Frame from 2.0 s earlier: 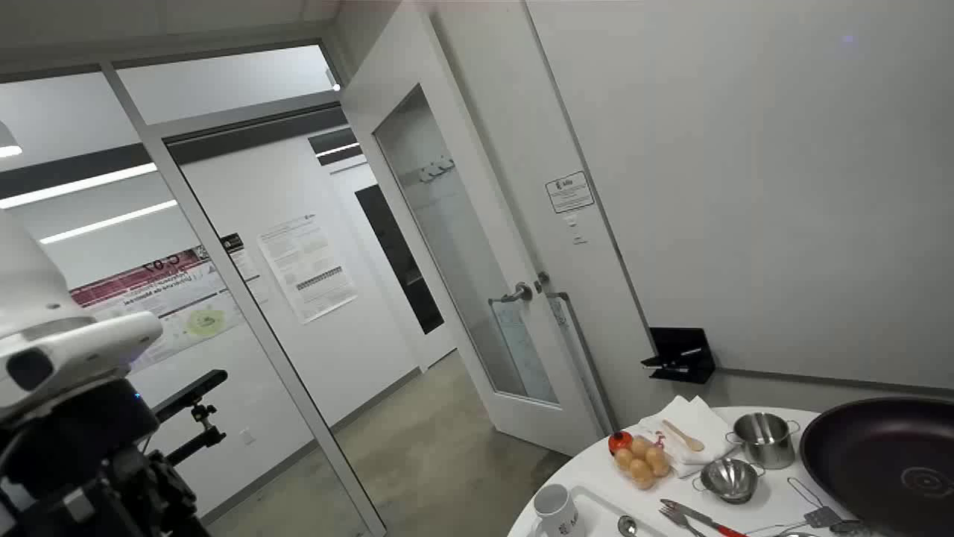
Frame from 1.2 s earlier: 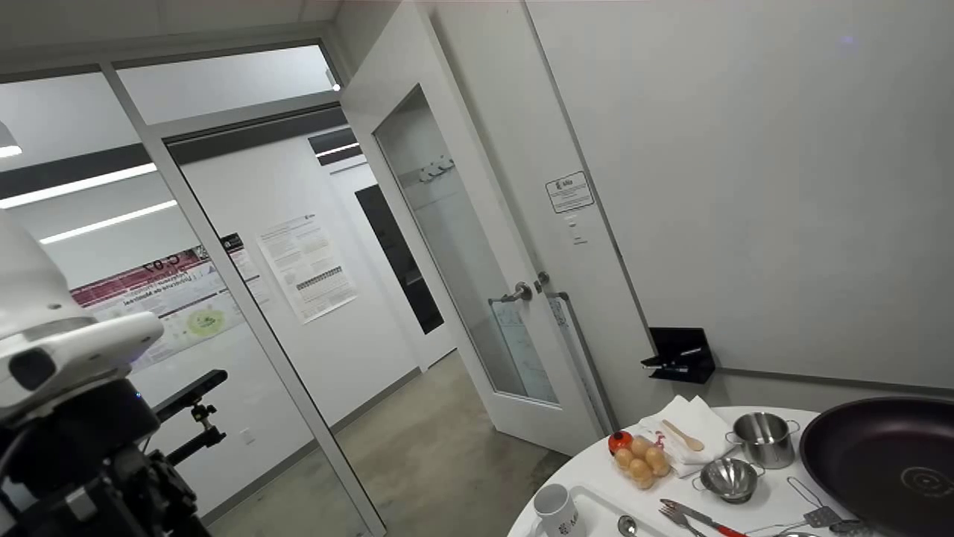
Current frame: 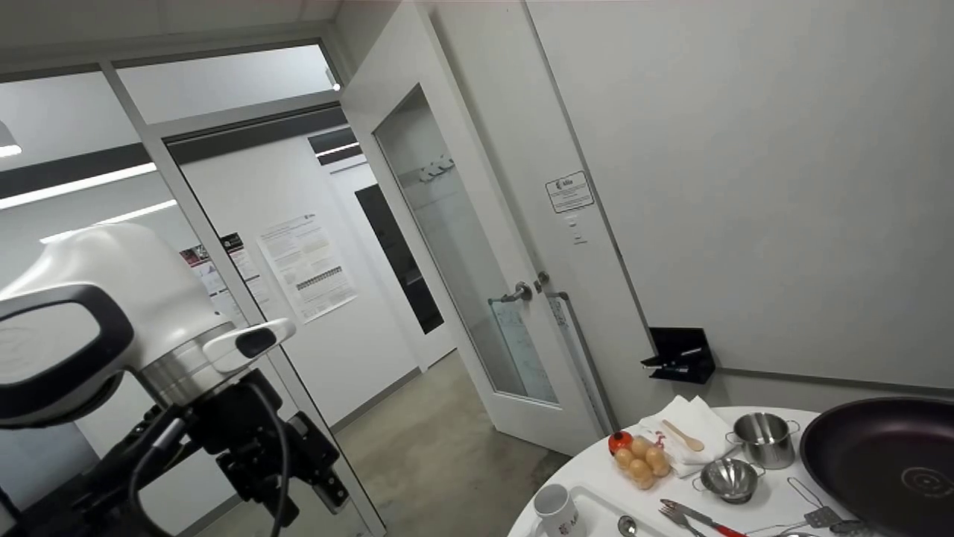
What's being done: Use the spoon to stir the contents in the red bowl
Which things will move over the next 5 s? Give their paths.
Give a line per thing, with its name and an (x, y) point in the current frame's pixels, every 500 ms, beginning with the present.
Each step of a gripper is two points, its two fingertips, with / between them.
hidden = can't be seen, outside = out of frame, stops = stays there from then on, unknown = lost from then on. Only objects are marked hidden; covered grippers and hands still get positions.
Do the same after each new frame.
gripper: (344, 506)/(298, 519) (352, 509)/(304, 524) outside outside outside outside outside outside outside outside outside

